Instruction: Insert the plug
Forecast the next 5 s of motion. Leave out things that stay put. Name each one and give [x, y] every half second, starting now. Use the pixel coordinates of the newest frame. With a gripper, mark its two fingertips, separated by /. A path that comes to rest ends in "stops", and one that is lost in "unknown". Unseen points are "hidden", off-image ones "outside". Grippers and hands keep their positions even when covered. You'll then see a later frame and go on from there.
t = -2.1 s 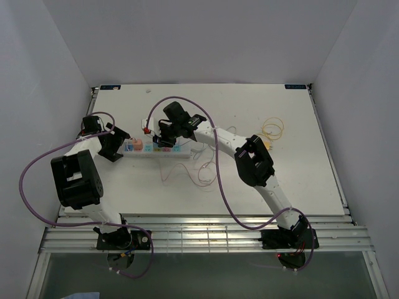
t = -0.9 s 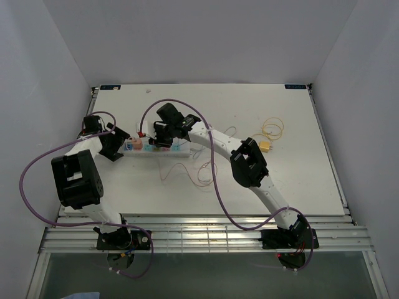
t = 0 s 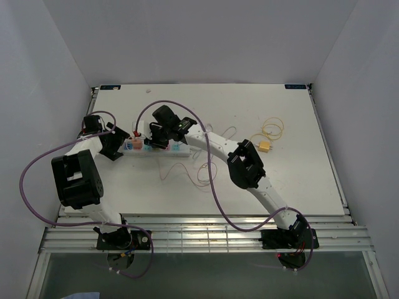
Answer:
robot's left gripper: [123, 153]/[131, 138] [123, 153]/[132, 138] [123, 153]/[132, 138] [124, 152]/[133, 137] [123, 149]/[133, 133] [114, 137]/[125, 120] [109, 128]/[123, 112] [149, 135]/[166, 130] [150, 142]/[165, 139] [150, 142]/[163, 141] [151, 142]/[162, 141]
robot's right gripper: [154, 148]/[154, 142] [156, 147]/[156, 141] [158, 147]/[158, 142] [158, 147]/[159, 141] [161, 156]/[165, 139] [161, 135]/[169, 117] [199, 131]/[214, 119] [215, 142]/[232, 132] [219, 143]/[236, 134] stops

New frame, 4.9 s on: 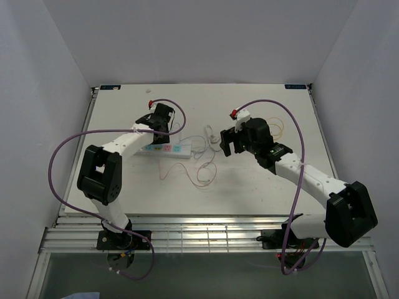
yellow charger plug: hidden hidden hidden hidden hidden hidden hidden hidden hidden [262, 146] [253, 145]
robot's left gripper: [152, 142]/[162, 141] [151, 143]/[161, 142] [153, 141]/[163, 140] [153, 145]/[163, 143] [153, 145]/[163, 142] [148, 155]/[167, 150] [152, 132]/[173, 126] [160, 135]/[180, 132] [163, 135]/[183, 133] [164, 135]/[184, 133] [196, 147]/[209, 153]
robot's right gripper: [221, 144]/[238, 136] [220, 145]/[237, 137] [221, 145]/[237, 137] [221, 145]/[237, 137] [221, 145]/[238, 136] [221, 144]/[238, 135] [232, 139]/[251, 134] [248, 153]/[265, 147] [242, 148]/[256, 138] [250, 145]/[250, 145] [244, 128]/[244, 128]

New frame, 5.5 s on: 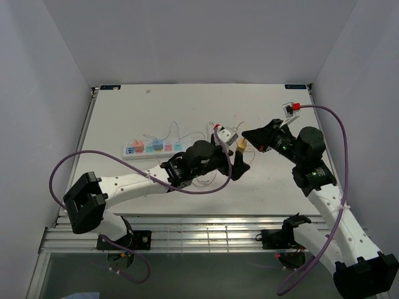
yellow charger plug: [243, 144] [242, 143] [244, 145] [234, 153] [225, 163] [225, 171] [226, 171] [226, 169] [223, 159] [208, 143] [182, 143]
robot's left gripper: [233, 152]/[249, 165] [232, 144]/[245, 151] [240, 146]/[245, 150] [237, 156]/[242, 161] [226, 169]/[229, 173] [227, 174]/[228, 179] [228, 174]/[229, 179] [228, 173]/[229, 178] [220, 162]/[228, 176] [162, 144]/[182, 142] [122, 150]/[135, 134]
robot's right gripper: [243, 132]/[243, 132] [244, 134]/[244, 134] [242, 135]/[242, 135] [233, 143]/[243, 139] [234, 166]/[238, 152] [232, 170]/[233, 158] [228, 172]/[228, 160] [226, 169]/[226, 165] [224, 160]/[225, 154] [212, 139]/[214, 133] [180, 145]/[180, 139]

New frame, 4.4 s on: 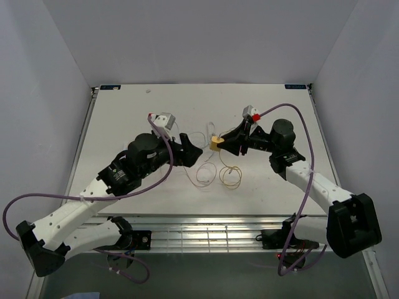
yellow charger plug: [216, 143] [187, 144] [175, 141] [175, 141] [176, 142] [177, 142] [181, 144] [178, 145] stops
pink charger plug: hidden [138, 146] [138, 146] [138, 146] [138, 146] [140, 146] [143, 144] [141, 142] [141, 140] [142, 136] [142, 133]
robot's left gripper: [182, 145]/[201, 150] [129, 147]/[144, 133] [124, 150]/[135, 134] [124, 146]/[135, 131] [126, 147]/[137, 132] stops
robot's right gripper: [217, 143]/[219, 138] [187, 144]/[187, 138] [175, 141]/[174, 135] [176, 143]/[176, 137] [176, 143]/[176, 137] [178, 142]/[179, 137] [181, 145]/[183, 140] [179, 148]/[181, 143] [177, 148]/[179, 143] [179, 149]/[182, 144] [175, 149]/[178, 145]

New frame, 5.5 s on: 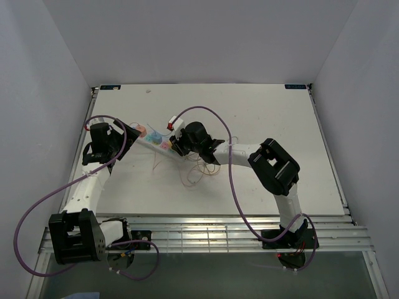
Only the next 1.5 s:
robot's right gripper: [174, 150]/[178, 146] [175, 149]/[178, 145] [178, 158]/[188, 147] [193, 153]/[208, 138]

